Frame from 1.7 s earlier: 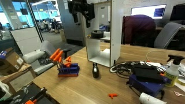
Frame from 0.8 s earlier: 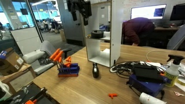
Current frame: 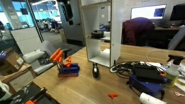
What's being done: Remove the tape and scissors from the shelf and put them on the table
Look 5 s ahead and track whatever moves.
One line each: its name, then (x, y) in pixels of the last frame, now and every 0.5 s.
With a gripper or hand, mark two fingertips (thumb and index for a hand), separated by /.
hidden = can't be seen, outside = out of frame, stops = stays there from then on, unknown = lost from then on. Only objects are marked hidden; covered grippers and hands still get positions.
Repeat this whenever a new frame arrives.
black duct tape roll: (97, 34) (97, 34) (97, 34) (97, 34) (97, 34) (97, 34) (97, 34) (97, 34) (97, 34) (98, 31) (99, 28)
operator's hand with controller: outside (3, 19)/(6, 19) (8, 23)/(12, 23) (11, 27)/(16, 27) (12, 31)/(16, 31) (12, 35)/(17, 35) (13, 37)/(18, 37) (14, 38)/(19, 37) (13, 34)/(18, 33) (7, 31)/(11, 30) (0, 28)/(3, 29)
gripper: (72, 25)/(68, 21) (80, 23)/(77, 20) (88, 24)/(87, 20) (93, 26)/(93, 22) (95, 29)/(96, 25) (96, 34)/(97, 30) (96, 37)/(97, 32) (96, 38)/(96, 35) (96, 38)/(97, 36) (98, 35)/(98, 34) (99, 31)/(100, 30)

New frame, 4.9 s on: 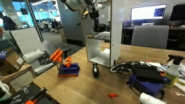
black duct tape roll: (99, 28) (94, 31) (88, 36) (83, 48) (82, 60) (82, 67) (83, 74) (84, 82) (87, 90) (91, 91) (91, 91)
gripper: (99, 31)/(100, 30) (95, 31)/(95, 30) (86, 37)/(87, 36) (81, 51)/(81, 50) (80, 64)/(81, 62) (79, 74)/(80, 72) (81, 80)/(82, 77) (83, 86)/(84, 83) (84, 87)/(86, 80) (86, 84)/(88, 75) (93, 66)/(93, 58)

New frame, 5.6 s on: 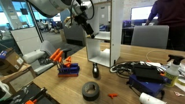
operator's hand with controller: outside outside (2, 29)/(6, 28) (4, 31)/(8, 30) (6, 33)/(11, 31) (9, 33)/(14, 31) (12, 34)/(17, 33) (16, 36)/(21, 35) (17, 36)/(22, 35) (18, 36)/(23, 35) (20, 36)/(25, 35)
gripper: (93, 38)/(89, 35) (92, 29)/(86, 28) (91, 27)/(84, 27) (92, 30)/(85, 29) (92, 30)/(85, 30) (92, 30)/(85, 31) (93, 31)/(86, 31) (94, 32)/(87, 33) (96, 32)/(89, 33) (103, 31)/(95, 32) (102, 31)/(95, 32)

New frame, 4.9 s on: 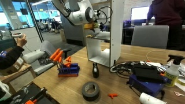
yellow and grey scissors: (93, 36) (93, 36) (93, 36) (93, 36) (93, 36) (94, 36) (96, 36) (99, 37) (99, 40) (97, 47) (96, 57)
operator's hand with controller: (19, 36)/(24, 35) (20, 37)/(25, 35) (21, 38)/(26, 37) (21, 39)/(26, 37) (20, 39)/(25, 38) (16, 40)/(22, 39) (11, 42)/(17, 41) (3, 40)/(8, 39) outside outside outside
gripper: (103, 31)/(95, 32) (101, 32)/(94, 32) (101, 32)/(94, 33) (101, 34)/(94, 35) (99, 34)/(96, 34) (98, 34)/(97, 34) (101, 35)/(100, 35) (104, 36)/(102, 36) (104, 38)/(103, 38) (103, 43)/(102, 43) (103, 55)/(102, 55)

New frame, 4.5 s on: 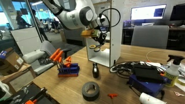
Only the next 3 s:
yellow and grey scissors: (97, 47) (96, 58) (96, 77) (93, 81) stops
gripper: (103, 44)/(102, 44) (103, 56)/(102, 55) (103, 63)/(101, 63) (103, 70)/(100, 68) (106, 71)/(98, 67) stops

